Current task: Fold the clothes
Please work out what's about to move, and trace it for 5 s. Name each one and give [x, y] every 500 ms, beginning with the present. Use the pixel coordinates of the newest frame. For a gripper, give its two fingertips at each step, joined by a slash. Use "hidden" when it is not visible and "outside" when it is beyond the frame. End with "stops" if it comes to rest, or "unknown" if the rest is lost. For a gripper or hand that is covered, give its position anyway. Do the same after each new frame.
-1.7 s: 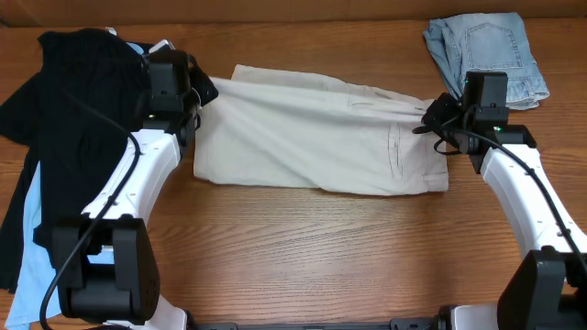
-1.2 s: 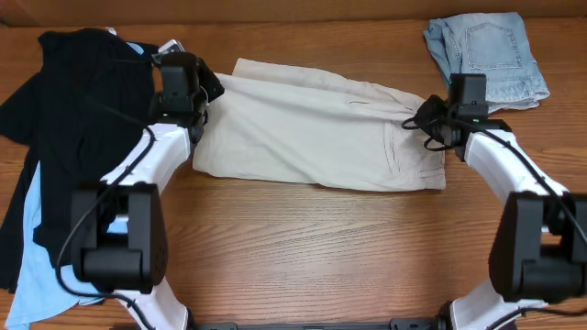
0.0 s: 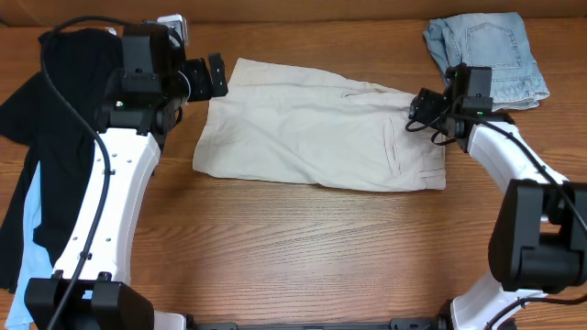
beige shorts: [313, 128] [315, 127] [324, 126] [332, 126] [332, 126] [332, 126] [332, 125] [332, 123] [325, 119] stops
robot's left gripper: [175, 72]/[222, 67] [176, 74]/[222, 70] [177, 74]/[221, 71] [198, 70]/[239, 70] [232, 92]/[266, 98] [235, 83]/[263, 88] [250, 72]/[261, 74] [252, 55]/[252, 55] [229, 46]/[266, 51] [215, 70]/[257, 75] [224, 86]/[258, 91]
robot's right gripper: [414, 103]/[438, 112] [427, 104]/[428, 104] [462, 102]/[463, 102] [435, 117]/[457, 134] [416, 114]/[441, 129] [415, 115]/[440, 131] [415, 113]/[441, 129] [416, 111]/[442, 127] [416, 107]/[445, 124] [420, 101]/[451, 117] [370, 122]/[405, 131]

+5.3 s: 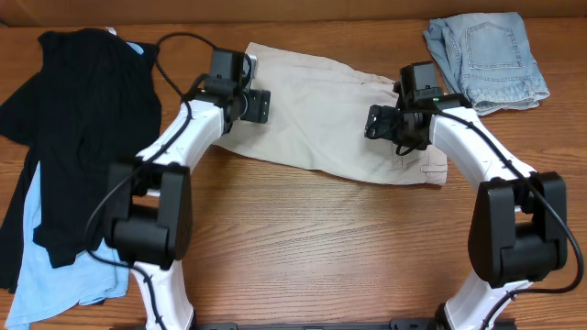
beige shorts: [322, 117] [321, 130] [313, 149] [308, 157] [308, 157] [308, 157] [309, 156] [315, 157] [340, 162] [356, 163] [365, 163]
robot's left gripper: [232, 100]/[265, 106] [229, 128]/[263, 135] [218, 167]/[247, 171] [202, 122]/[247, 127] [204, 108]/[249, 117] [204, 108]/[249, 117] [204, 110]/[249, 121] [214, 112]/[255, 123] [270, 126]/[270, 126] [273, 147]/[273, 147] [270, 147]/[270, 147]
robot's right gripper: [368, 129]/[402, 137] [367, 150]/[400, 159] [354, 177]/[388, 184] [375, 158]/[418, 172] [418, 158]/[454, 175] [406, 165]/[437, 182] [401, 166]/[405, 169] [428, 181]/[429, 182] [446, 182]/[448, 183] [464, 168]/[466, 169] [472, 165]/[474, 166]

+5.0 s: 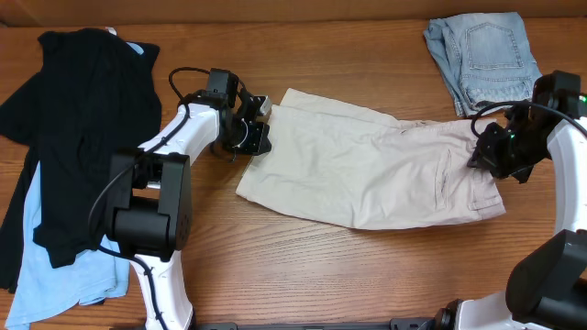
beige shorts: [365, 163] [356, 162] [330, 156] [311, 152] [310, 152] [311, 153] [317, 152] [336, 141] [350, 133] [354, 134] [380, 139]
robot's left gripper: [270, 147]/[270, 147] [271, 149]/[271, 149] [271, 149]/[271, 149] [271, 149]/[271, 149] [240, 160]/[252, 158] [193, 119]/[218, 112] [193, 117]/[219, 110] [206, 114]/[232, 109] [213, 113]/[239, 110] stops
robot's right gripper: [472, 165]/[474, 166] [447, 147]/[449, 148] [353, 119]/[355, 120] [290, 128]/[305, 131] [314, 123]/[335, 130] [317, 172]/[342, 175] [333, 191]/[367, 197] [399, 145]/[430, 162] [368, 151]/[400, 176] [358, 186]/[392, 206] [408, 181]/[442, 206]

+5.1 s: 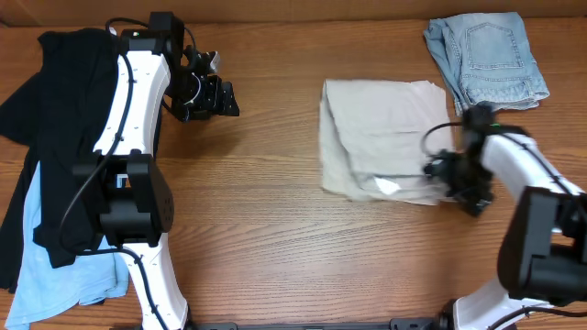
beige shorts: [386, 140] [391, 143] [394, 145] [393, 143] [387, 128] [413, 102] [442, 70] [477, 27] [479, 23] [481, 19] [484, 21]
robot's right gripper: [429, 181]/[461, 209] [428, 142]/[454, 179] [400, 169]/[421, 206] [404, 168]/[416, 190] [410, 151]/[411, 153] [393, 127]/[395, 128] [458, 45]/[459, 47] outside outside outside [518, 2]/[519, 3]

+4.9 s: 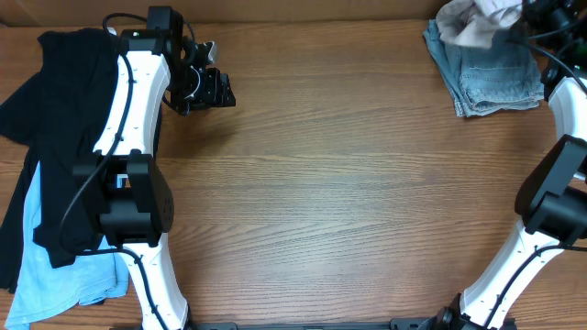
beige shorts: [482, 16] [492, 38] [502, 60] [503, 62] stops
robot's left gripper: [211, 105]/[235, 102] [222, 100]/[246, 98] [225, 100]/[249, 99] [223, 100]/[249, 100] [223, 99]/[249, 98] [213, 99]/[251, 98] [212, 99]/[250, 99] stops
robot's right gripper: outside [514, 61]/[515, 64] [502, 94]/[522, 121] [546, 41]/[581, 69] outside/[564, 11] [490, 47]/[527, 64] [527, 10]/[570, 33] outside outside [562, 12]/outside [483, 95]/[541, 101]

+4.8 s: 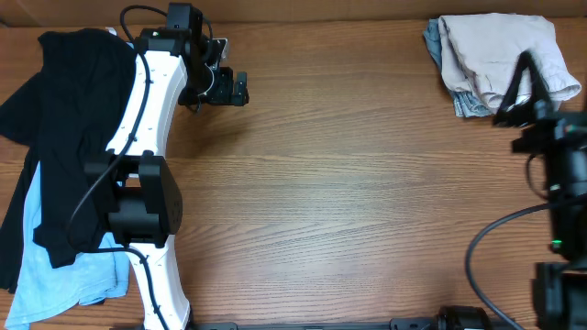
robot's left gripper: [208, 99]/[247, 99] [208, 99]/[247, 99] [208, 99]/[247, 99] [208, 99]/[247, 99] [208, 99]/[247, 99] [208, 99]/[247, 99] [206, 94]/[246, 95] [166, 126]/[215, 130] [150, 169]/[202, 177] [153, 176]/[207, 183] [143, 186]/[197, 186]
robot's right gripper: [523, 57]/outside [464, 136]/[513, 137] [441, 175]/[484, 175] [430, 183]/[470, 188] stops

